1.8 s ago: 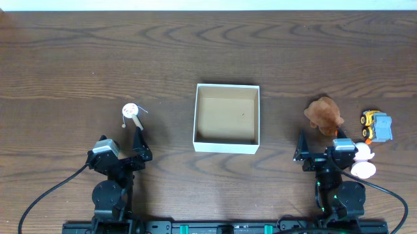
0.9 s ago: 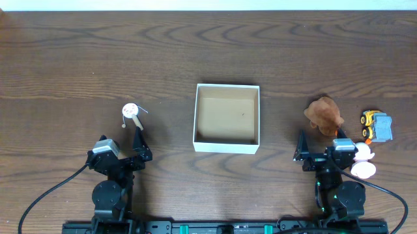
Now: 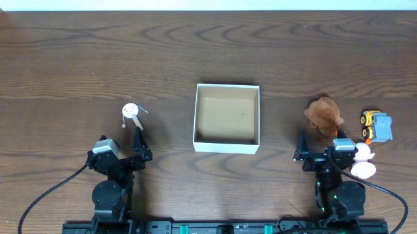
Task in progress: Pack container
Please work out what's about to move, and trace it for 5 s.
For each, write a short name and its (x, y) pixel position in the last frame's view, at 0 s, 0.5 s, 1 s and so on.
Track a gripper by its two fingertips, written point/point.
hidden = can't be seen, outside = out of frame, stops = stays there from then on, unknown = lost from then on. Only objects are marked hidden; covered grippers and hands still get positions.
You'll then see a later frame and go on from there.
robot's right gripper: (302, 130)/(337, 130) (301, 130)/(336, 130) (297, 137)/(330, 138) (316, 109)/(353, 115) (385, 104)/outside (369, 115)/(402, 124) (367, 119)/(394, 126) (369, 117)/(395, 123) (369, 117)/(394, 123) (368, 120)/(388, 125) (370, 120)/(385, 124)

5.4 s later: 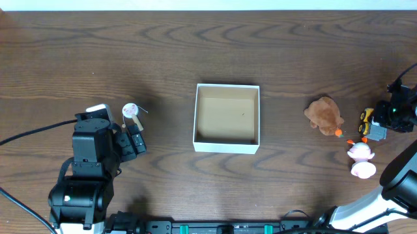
yellow and blue toy truck: (373, 124) (368, 100) (308, 82) (244, 85) (241, 99) (237, 112) stops
brown plush animal: (324, 116) (324, 116) (324, 116) (324, 116) (324, 116) (324, 116) (324, 116) (324, 116) (324, 116) (318, 109) (280, 80)
robot's right gripper: (371, 120)/(385, 124) (372, 101)/(387, 105) (290, 69)/(307, 68) (232, 98)/(248, 97) (232, 107)/(245, 109) (229, 105)/(251, 106) (227, 89)/(252, 87) (330, 70)/(367, 76) (314, 111)/(341, 111) (326, 108)/(326, 108) (267, 79)/(267, 78)

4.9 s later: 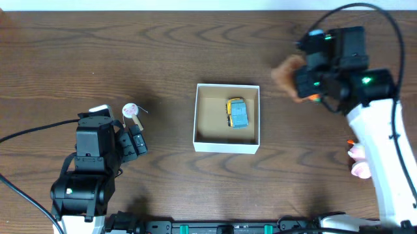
brown plush animal: (295, 78) (218, 89) (213, 105) (214, 109) stops
pink and white toy duck: (362, 159) (362, 159) (362, 159) (362, 159) (362, 159) (362, 159) (361, 159) (358, 158) (347, 129) (258, 99) (234, 119)
robot's right gripper: (289, 76)/(290, 76) (221, 91)/(222, 90) (213, 99)/(218, 98) (204, 99)/(223, 95) (251, 63)/(285, 65) (369, 113)/(399, 140) (351, 147)/(375, 172) (360, 166)/(360, 166) (346, 125)/(346, 125) (268, 97)/(268, 97) (241, 117)/(241, 117)

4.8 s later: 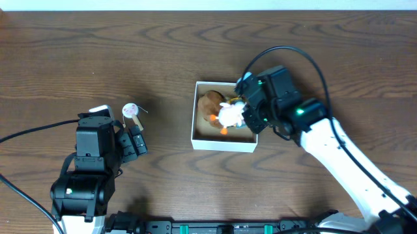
pink and white toy duck: (235, 116) (232, 126) (231, 130) (232, 132) stops
robot's left gripper: (101, 142)/(136, 131) (101, 142)/(136, 131) (101, 142)/(136, 132) (101, 142)/(136, 132) (100, 131)/(136, 120) (124, 121)/(153, 107) (131, 123)/(158, 110) (127, 124)/(153, 112) (130, 127)/(156, 116) (137, 126)/(152, 119) (139, 125)/(149, 120)
robot's right gripper: (245, 110)/(245, 110) (236, 124)/(244, 116) (233, 116)/(245, 105) (237, 104)/(247, 96) (311, 85)/(341, 92) (316, 91)/(346, 99) (315, 94)/(345, 101) stops

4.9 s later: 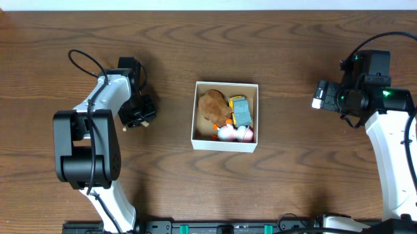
small white rattle drum: (136, 113) (136, 113) (137, 113) (137, 112) hidden (229, 103) (226, 135) (222, 137) stops
robot's left gripper: (139, 125)/(150, 120) (140, 124)/(148, 120) (141, 124)/(147, 121) (143, 123)/(146, 122) (143, 112)/(145, 111) (211, 110)/(214, 111) (208, 110)/(227, 124) (141, 98)/(177, 99) (67, 142)/(93, 116) (83, 151)/(107, 130) (95, 157)/(117, 136)

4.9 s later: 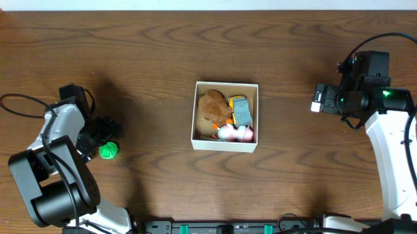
round green toy: (109, 150) (111, 151) (113, 152) (114, 153) (115, 154) (115, 155) (116, 155) (118, 153) (119, 153) (119, 153) hidden
robot's left gripper: (93, 157)/(116, 136) (100, 153)/(117, 137) (103, 151)/(114, 141) (105, 151)/(113, 143) (103, 158)/(118, 146) (106, 168)/(126, 152) (110, 164)/(130, 149) (114, 161)/(128, 150) (114, 160)/(127, 151) (115, 160)/(127, 151) (110, 129)/(124, 121)
robot's right gripper: (313, 99)/(346, 105) (313, 99)/(346, 105) (313, 100)/(346, 106) (313, 100)/(346, 106) (313, 102)/(346, 108) (313, 101)/(346, 107) (313, 104)/(345, 109) stops

